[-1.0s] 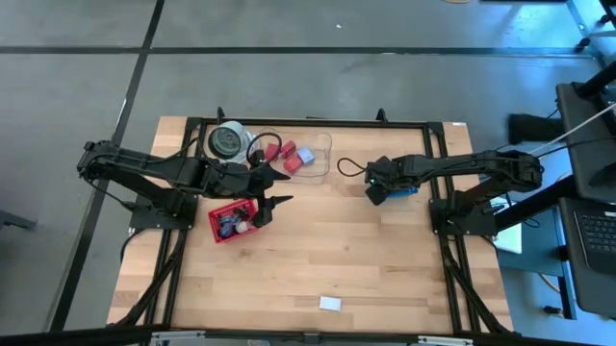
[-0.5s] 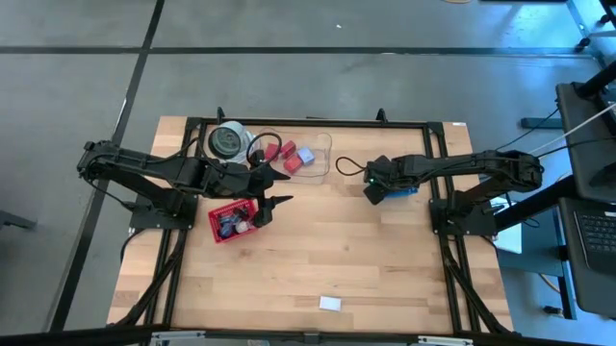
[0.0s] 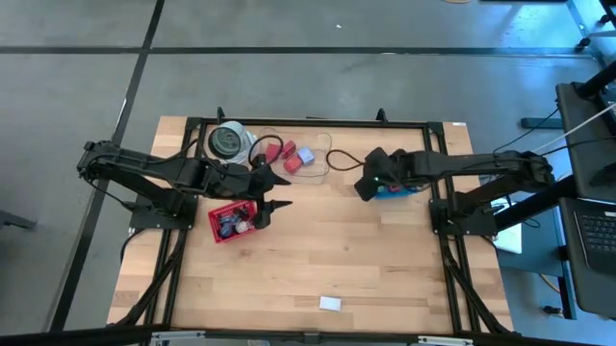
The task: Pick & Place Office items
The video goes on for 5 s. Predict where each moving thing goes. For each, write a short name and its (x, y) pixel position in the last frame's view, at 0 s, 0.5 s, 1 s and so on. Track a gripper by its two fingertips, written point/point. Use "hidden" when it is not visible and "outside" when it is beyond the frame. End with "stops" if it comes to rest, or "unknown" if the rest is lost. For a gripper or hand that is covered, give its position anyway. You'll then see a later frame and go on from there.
robot's left gripper: (291, 184)/(293, 202) (290, 195)/(291, 212) (289, 203)/(289, 220) (287, 210)/(286, 227) stops
robot's right gripper: (363, 179)/(377, 168) (344, 216)/(354, 202) (314, 266)/(319, 248) (326, 309)/(323, 286) (329, 317)/(326, 293) (332, 312)/(329, 292) (331, 307)/(330, 296) (331, 284)/(332, 271) (373, 194)/(380, 186) (395, 186)/(403, 180) (392, 183)/(401, 179)

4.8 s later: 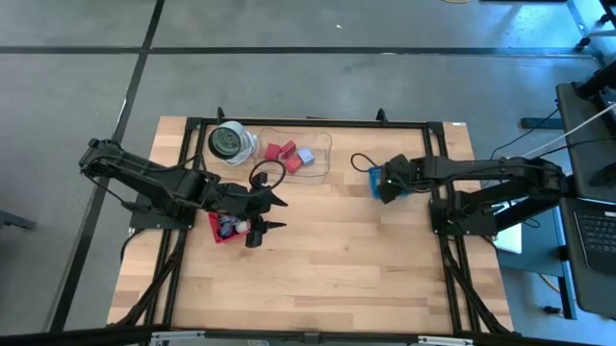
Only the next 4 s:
robot's left gripper: (288, 206)/(287, 224) (287, 206)/(286, 224) (284, 197)/(285, 215) (233, 158)/(236, 175) (189, 134)/(194, 147) (196, 147)/(201, 159) (216, 160)/(220, 171) (232, 170)/(234, 183) (239, 180)/(239, 193)
robot's right gripper: (392, 185)/(400, 180) (390, 181)/(400, 177) (386, 182)/(399, 176) (375, 176)/(385, 164) (364, 179)/(372, 165) (355, 198)/(361, 184) (359, 193)/(364, 178) (365, 195)/(369, 179) (366, 199)/(369, 183)

